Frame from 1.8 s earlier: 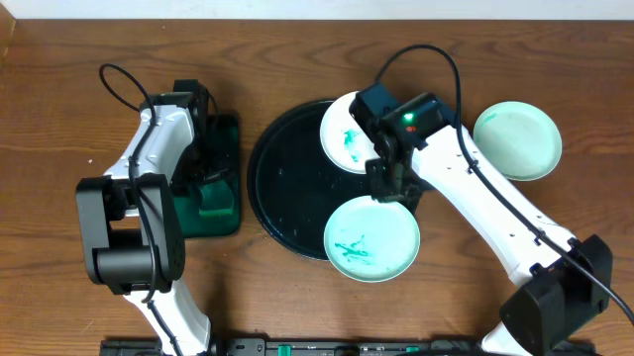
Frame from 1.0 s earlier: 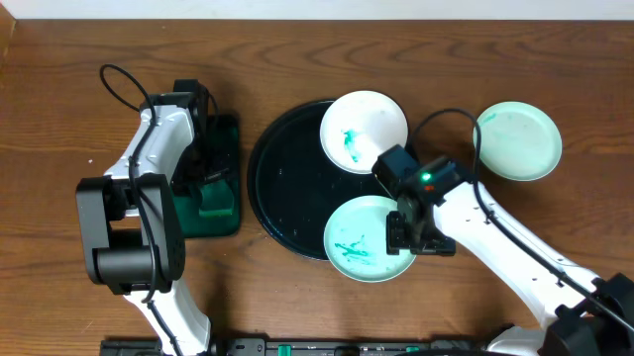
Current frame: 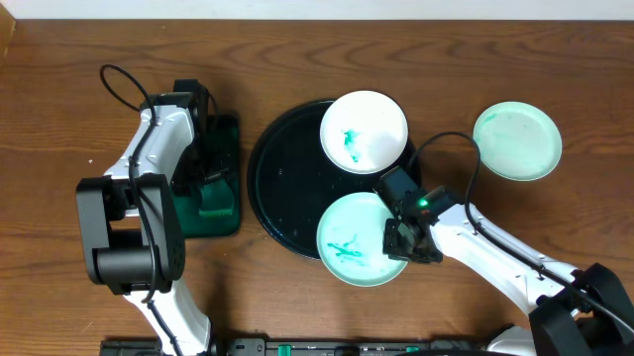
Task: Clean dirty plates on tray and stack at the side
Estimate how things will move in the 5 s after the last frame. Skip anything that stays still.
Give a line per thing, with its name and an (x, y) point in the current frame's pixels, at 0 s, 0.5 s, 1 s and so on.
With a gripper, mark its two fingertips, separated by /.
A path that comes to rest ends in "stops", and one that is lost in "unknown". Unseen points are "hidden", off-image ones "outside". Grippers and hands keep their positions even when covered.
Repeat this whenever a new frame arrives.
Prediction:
stained mint green plate: (364, 239) (356, 241) (346, 228) (333, 214) stops
green sponge: (215, 199) (215, 199) (215, 199) (215, 199) (215, 199) (214, 200) (215, 198) (213, 187) (230, 181) (276, 188) (309, 197)
robot's left gripper: (192, 194)/(227, 181) (192, 194)/(227, 181) (193, 193)/(226, 182) (198, 192)/(222, 183) (209, 182)/(212, 181) (205, 191)/(221, 185) (213, 190)/(215, 190) (204, 164)/(207, 163) (207, 164)/(210, 163) (259, 164)/(262, 164) (316, 193)/(319, 193)
robot's right gripper: (397, 250)/(410, 252) (401, 248)/(401, 248) (390, 223)/(390, 223) (375, 200)/(375, 200) (373, 206)/(373, 206) stops

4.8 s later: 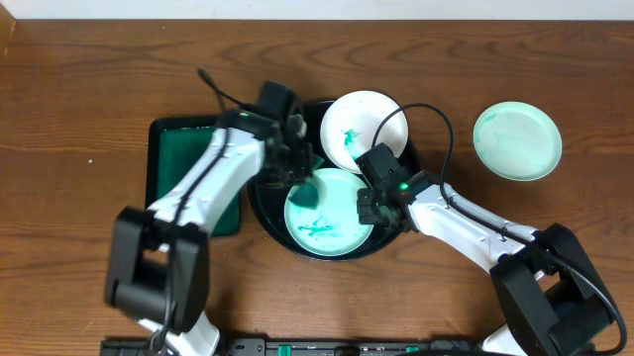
stained mint green plate: (329, 212) (331, 213) (332, 214) (333, 216) (323, 212) (326, 204) (323, 201) (321, 199) (318, 197) (318, 193) (317, 189)
white plate: (364, 132) (361, 131) (359, 130) (360, 131) (371, 136) (385, 135) (390, 140) (394, 145) (398, 149) (403, 160) (408, 170)
green sponge: (304, 192) (317, 206) (330, 220) (338, 232) (305, 221) (304, 208) (300, 204) (296, 200) (291, 196) (295, 187) (299, 179)
round black tray: (334, 179) (334, 179) (333, 180) (333, 180) (336, 179) (345, 173) (346, 174) (347, 174) (348, 175) stops
robot's left gripper: (305, 179)/(307, 178) (313, 201)/(316, 201) (336, 221)/(339, 221) (341, 224)/(343, 224) (293, 212)/(295, 211) (309, 199)/(311, 198) (348, 207)/(350, 207) (323, 214)/(325, 213) (290, 187)/(293, 186) (320, 171)/(322, 172) (311, 164)/(313, 165)

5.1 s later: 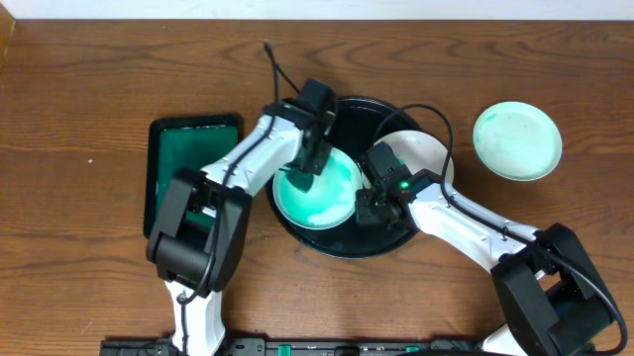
white plate: (409, 172) (410, 173) (410, 174) (408, 167) (403, 155) (397, 142) (400, 146) (404, 154) stops
green sponge: (300, 177) (307, 176) (315, 175) (306, 174) (299, 181) (295, 190) (298, 190) (299, 191) (299, 191) (284, 175) (249, 167)
robot's left gripper: (305, 162)/(307, 163) (304, 166)/(306, 167) (328, 164)/(330, 165) (317, 148)/(319, 150) (303, 161)/(305, 161) (301, 180)/(303, 180) (308, 180)/(310, 181) (308, 181)/(310, 181) (308, 181)/(310, 181) (302, 177)/(304, 178) (255, 139)/(258, 138)
robot's right gripper: (369, 211)/(369, 211) (369, 211)/(369, 211) (370, 212)/(370, 212) (372, 215)/(372, 215) (373, 216)/(373, 216) (373, 216)/(373, 216) (363, 215)/(385, 213) (351, 193)/(375, 193) (353, 193)/(353, 193) stops

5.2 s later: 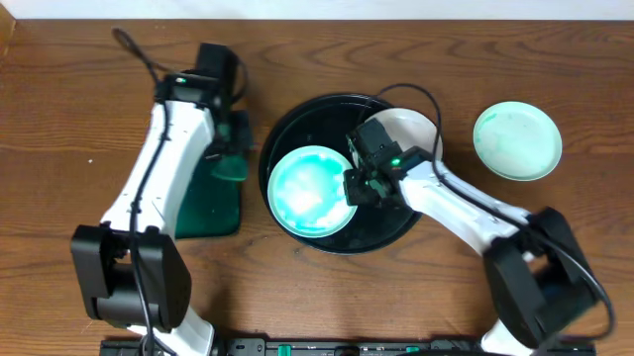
stained mint green plate: (312, 191) (341, 174) (363, 160) (361, 159) (367, 154) (357, 161) (362, 143) (493, 109) (516, 128) (515, 138) (518, 140)
green sponge: (230, 165) (218, 171) (209, 175) stops
robot's left gripper: (226, 151)/(229, 150) (203, 162)/(209, 160) stops
robot's right gripper: (356, 190)/(356, 190) (373, 161)/(373, 161) (402, 142)/(402, 142) (376, 141)/(376, 141) (375, 136)/(375, 136) (367, 146)/(367, 146) (405, 136)/(405, 136) (542, 137)/(542, 137) (547, 162)/(547, 162) (537, 152)/(551, 166) (481, 127)/(498, 134)

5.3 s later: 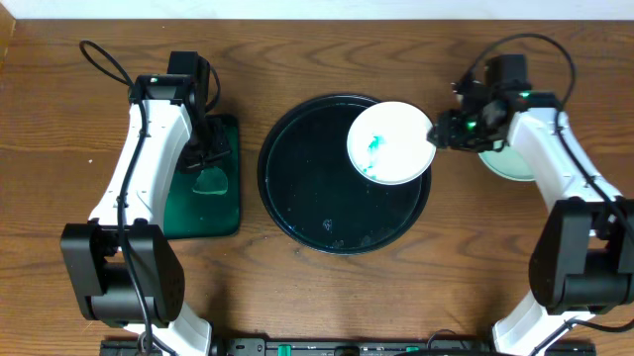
white plate: (391, 142) (391, 142) (387, 141) (351, 163) (341, 171) (340, 174) (340, 174) (339, 175) (339, 176) (336, 176) (325, 175)
green sponge: (210, 179) (211, 179) (211, 179) (213, 175) (213, 178) (213, 184) (254, 174) (307, 187) (330, 189) (348, 189) (302, 181)
robot's left gripper: (204, 166)/(209, 164) (205, 166)/(210, 164) (205, 166)/(211, 164) (207, 162)/(210, 161) (213, 182)/(216, 181) (209, 175)/(212, 175) (261, 155)/(264, 154) (320, 176)/(323, 176) (349, 175)/(351, 175) (352, 178)/(354, 178) (290, 172)/(293, 172)
robot's right gripper: (427, 136)/(447, 139) (425, 139)/(442, 143) (427, 145)/(427, 145) (390, 164)/(390, 164) (380, 171)/(380, 171) (380, 171)/(380, 171) (380, 171)/(380, 171) (379, 172)/(379, 172) (380, 173)/(380, 173) (376, 175)/(376, 175) (370, 177)/(370, 177)

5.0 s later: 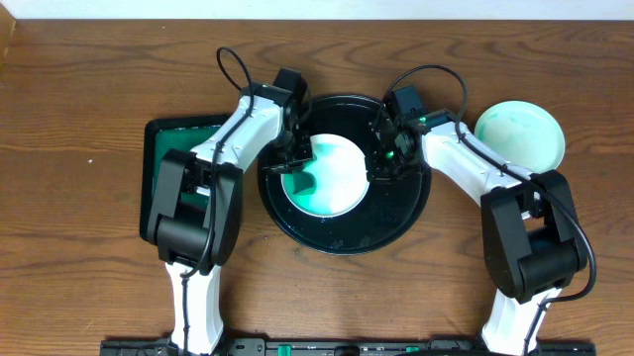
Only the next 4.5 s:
white plate: (325, 175) (317, 176) (331, 183) (331, 182) (331, 182) (331, 182) (331, 182) (331, 182) (337, 171) (342, 160)
green sponge: (302, 181) (293, 187) (328, 199) (332, 197) (333, 197) (333, 197) (333, 197) (329, 191) (285, 187) (241, 183)
robot's left gripper: (290, 172)/(293, 172) (296, 180)/(298, 180) (337, 188)/(339, 188) (338, 185)/(340, 184) (338, 185)/(340, 184) (338, 185)/(340, 184) (338, 185)/(340, 184) (329, 177)/(332, 177) (254, 165)/(258, 165) (224, 165)/(231, 164)
robot's right gripper: (370, 177)/(370, 177) (372, 177)/(372, 177) (376, 176)/(377, 176) (373, 165)/(394, 165) (359, 156)/(378, 155) (361, 173)/(379, 171) (369, 176)/(369, 176) (369, 176)/(369, 176) (369, 175)/(369, 175) (375, 145)/(375, 145)

